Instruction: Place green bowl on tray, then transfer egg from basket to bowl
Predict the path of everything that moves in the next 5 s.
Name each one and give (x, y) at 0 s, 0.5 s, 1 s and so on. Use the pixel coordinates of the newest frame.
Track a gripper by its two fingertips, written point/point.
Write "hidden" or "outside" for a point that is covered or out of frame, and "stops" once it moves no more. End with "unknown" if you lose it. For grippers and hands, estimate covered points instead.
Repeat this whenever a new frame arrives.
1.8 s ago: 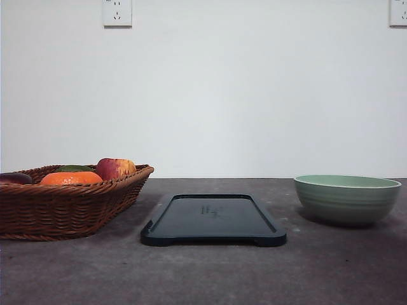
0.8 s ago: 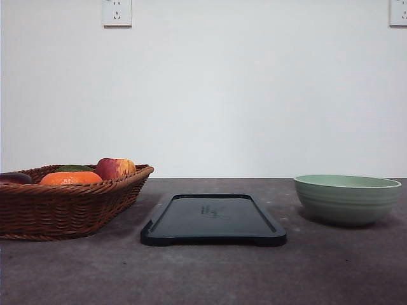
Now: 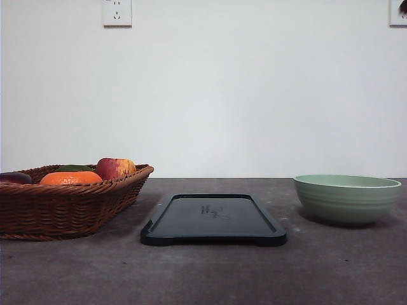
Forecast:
green bowl: (347, 200) (347, 200) (347, 200) (347, 200) (347, 200) (348, 197) (352, 183) (269, 165) (212, 169) (205, 192) (203, 195)
robot's left gripper: outside (29, 75)/(29, 75) (33, 87)/(50, 78) stops
robot's right gripper: (401, 3)/(401, 3) (355, 94)/(355, 94) (339, 102)/(363, 108) (369, 75)/(392, 80) (383, 131)/outside (381, 197)/(395, 199) (393, 182)/(393, 182) (306, 132)/(306, 132) (241, 171)/(241, 171) (232, 191)/(248, 194) (231, 122)/(247, 126)

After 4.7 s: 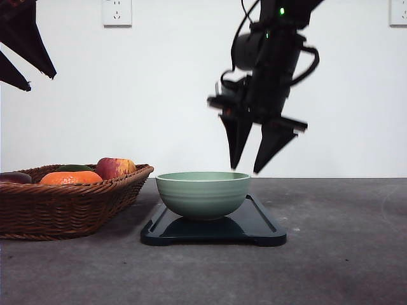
brown egg: hidden hidden hidden hidden hidden hidden hidden (70, 179) (103, 121) (169, 147) (205, 161)
robot's left gripper: (34, 87)/(50, 78) (33, 87)/(50, 78) (30, 90)/(48, 80) (43, 107)/(65, 101) (56, 181)/(83, 179) (62, 205)/(88, 203) (70, 205)/(80, 204) (73, 190)/(83, 189) (116, 128)/(125, 125) (199, 115)/(209, 112) (216, 187)/(227, 186)
robot's right gripper: (230, 171)/(247, 175) (231, 104)/(246, 108) (278, 118)/(295, 123) (279, 108)/(296, 113) stops

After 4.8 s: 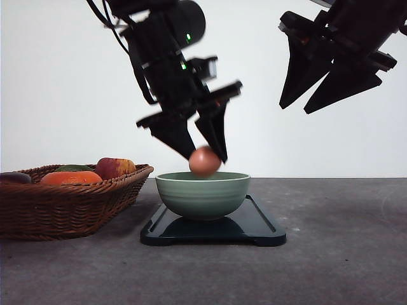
robot's left gripper: (214, 167)/(224, 165) (213, 203)/(223, 202) (207, 202)/(228, 201) (192, 147)/(212, 144) (163, 115)/(184, 110) (50, 122)/(73, 117) outside/(1, 117) outside outside outside outside
robot's right gripper: (279, 108)/(296, 113) (279, 108)/(296, 113) (279, 108)/(296, 113) (280, 109)/(297, 114) (281, 112)/(298, 116) (281, 112)/(298, 116) (282, 113)/(298, 116) (284, 112)/(285, 112) stops

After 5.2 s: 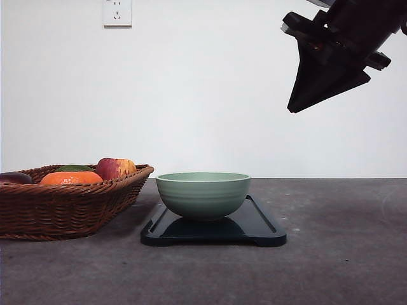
robot's right gripper: (284, 112)/(285, 112) (297, 101)/(298, 101) outside outside stops

